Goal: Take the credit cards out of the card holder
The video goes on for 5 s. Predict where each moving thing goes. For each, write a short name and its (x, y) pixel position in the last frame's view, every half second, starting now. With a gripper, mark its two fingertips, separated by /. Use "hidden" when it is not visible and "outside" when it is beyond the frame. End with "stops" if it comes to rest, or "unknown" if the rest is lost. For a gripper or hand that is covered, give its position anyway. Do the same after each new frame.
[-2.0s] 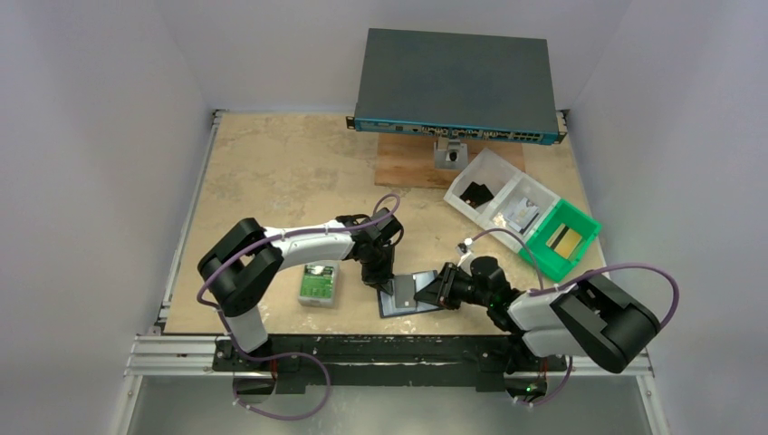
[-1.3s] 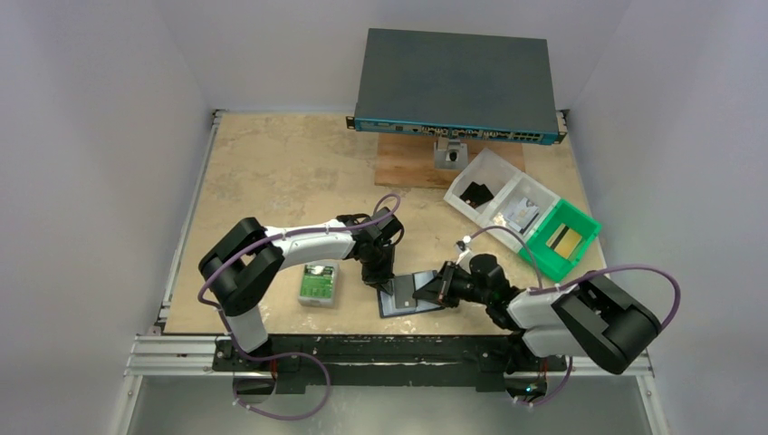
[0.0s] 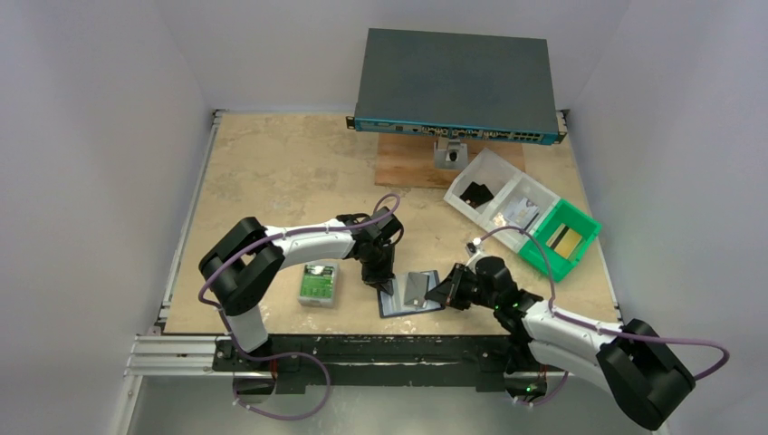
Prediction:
black credit card: (415, 290) (413, 288) (410, 287) (409, 287) (409, 287) (410, 288) (413, 288) (418, 287) (422, 284) (426, 277) (430, 265)
robot's left gripper: (390, 292)/(390, 292) (388, 289)/(388, 289) (381, 279)/(382, 280) (401, 279)/(401, 279) (399, 287)/(399, 287) (400, 287)/(400, 287) (399, 286)/(399, 286) (399, 286)/(399, 286) (397, 286)/(397, 286) (401, 273)/(401, 273) (391, 258)/(407, 261)
robot's right gripper: (426, 295)/(426, 295) (427, 295)/(427, 295) (426, 294)/(426, 294) (425, 295)/(425, 295) (420, 292)/(424, 294) (417, 294)/(419, 294) (420, 293)/(420, 293) (426, 294)/(426, 294) (429, 285)/(429, 285) (433, 279)/(433, 279) (440, 268)/(440, 268)

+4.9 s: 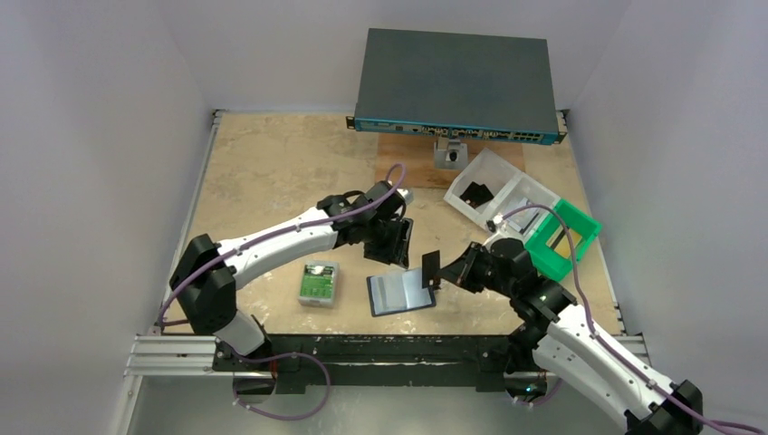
black credit card: (431, 269) (427, 251) (421, 245) (419, 242) (420, 238) (432, 228) (465, 202) (476, 190) stops
robot's left gripper: (393, 262)/(407, 265) (392, 249)/(407, 250) (400, 247)/(411, 246) (411, 238)/(411, 238) (415, 239)/(416, 238) (382, 244)/(402, 241) (361, 250)/(383, 249) (355, 253)/(378, 252) (355, 253)/(379, 252) (352, 252)/(377, 250) (337, 265)/(364, 261)
robot's right gripper: (438, 272)/(438, 272) (435, 255)/(435, 255) (422, 245)/(422, 245) (413, 244)/(416, 248) (416, 242)/(416, 242) (424, 231)/(424, 231) (465, 200)/(465, 200) (477, 179)/(477, 179) (475, 173)/(484, 184) (462, 193)/(472, 202) (400, 265)/(414, 266)

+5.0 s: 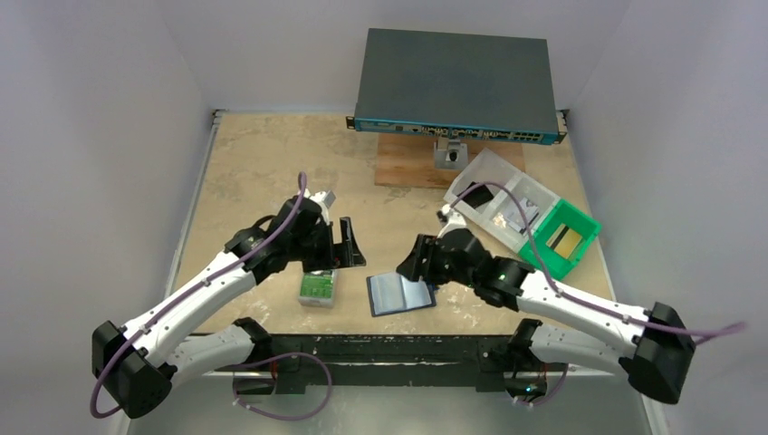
card holder with clear sleeves: (401, 292) (401, 292) (398, 293) (390, 295) stops
robot's left gripper: (337, 265)/(364, 261) (332, 274)/(360, 269) (335, 276)/(362, 271) (340, 279)/(366, 274) (363, 282)/(365, 282) (366, 291)/(366, 291) (378, 291)/(378, 291) (382, 290)/(382, 290) (399, 286)/(399, 286) (406, 289)/(407, 289) (402, 277)/(405, 277)
robot's right gripper: (399, 267)/(414, 268) (389, 289)/(405, 288) (381, 292)/(396, 290) (382, 294)/(386, 294) (383, 296)/(383, 296) (383, 296)/(383, 296) (383, 296)/(384, 297) (385, 282)/(394, 283) (400, 281)/(409, 282) (409, 278)/(418, 279) (403, 282)/(412, 283)

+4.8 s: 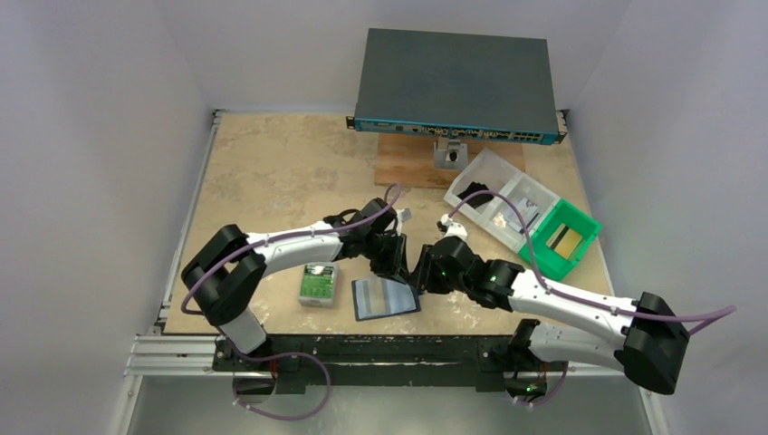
card holder with clear sleeves: (385, 297) (385, 297) (379, 296) (373, 297) (368, 298) (373, 299) stops
gold credit card: (374, 299) (374, 299) (367, 298) (361, 298) (357, 298) (362, 300) stops
robot's left gripper: (408, 282)/(410, 281) (373, 272)/(376, 272) (346, 284)/(354, 283) (347, 288)/(353, 287) (356, 292)/(356, 292) (367, 294)/(367, 294) (371, 295)/(371, 295) (374, 294)/(374, 294) (375, 293)/(375, 293) (368, 292)/(368, 292) (375, 297)/(375, 297)
robot's right gripper: (408, 280)/(417, 281) (383, 291)/(394, 290) (366, 299)/(380, 297) (364, 298)/(366, 298) (370, 304)/(371, 304) (379, 304)/(379, 304) (380, 293)/(387, 294) (378, 297)/(386, 297) (384, 297)/(385, 297) (382, 298)/(382, 298) (385, 298)/(388, 298)

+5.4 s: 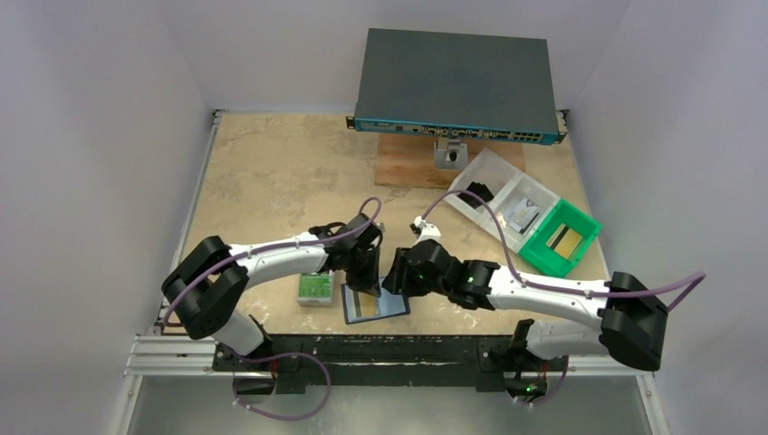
card holder with clear sleeves: (376, 299) (376, 299) (376, 299) (376, 299) (380, 299) (384, 299) (388, 299) (391, 300) (393, 300) stops
gold credit card: (365, 300) (365, 300) (365, 300) (366, 300) (370, 300) (374, 299) (378, 299) (381, 299) (384, 299) stops
robot's left gripper: (380, 294)/(380, 294) (394, 294)/(394, 294) (359, 291)/(359, 291) (351, 301)/(351, 301) (357, 299)/(357, 299) (361, 299)/(361, 299) (364, 300)/(364, 300) (366, 302)/(366, 302) (368, 301)/(368, 301) stops
robot's right gripper: (384, 283)/(394, 283) (394, 280)/(406, 281) (375, 293)/(386, 292) (364, 300)/(373, 299) (371, 302)/(379, 302) (374, 301)/(381, 303) (384, 303)/(386, 304) (389, 305)/(389, 305) (393, 300)/(393, 300) (395, 299)/(395, 299) (399, 296)/(399, 296)

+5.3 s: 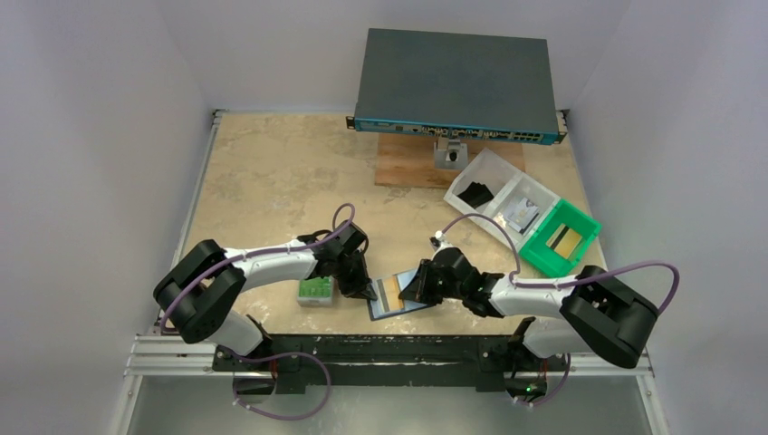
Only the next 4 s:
gold credit card: (390, 294) (391, 294) (392, 294) (394, 294) (400, 292) (404, 293) stops
robot's right gripper: (401, 295)/(401, 295) (402, 294)/(404, 295) (397, 295)/(398, 296) (400, 294)/(400, 294) (407, 293)/(407, 293) (413, 294)/(413, 294) stops

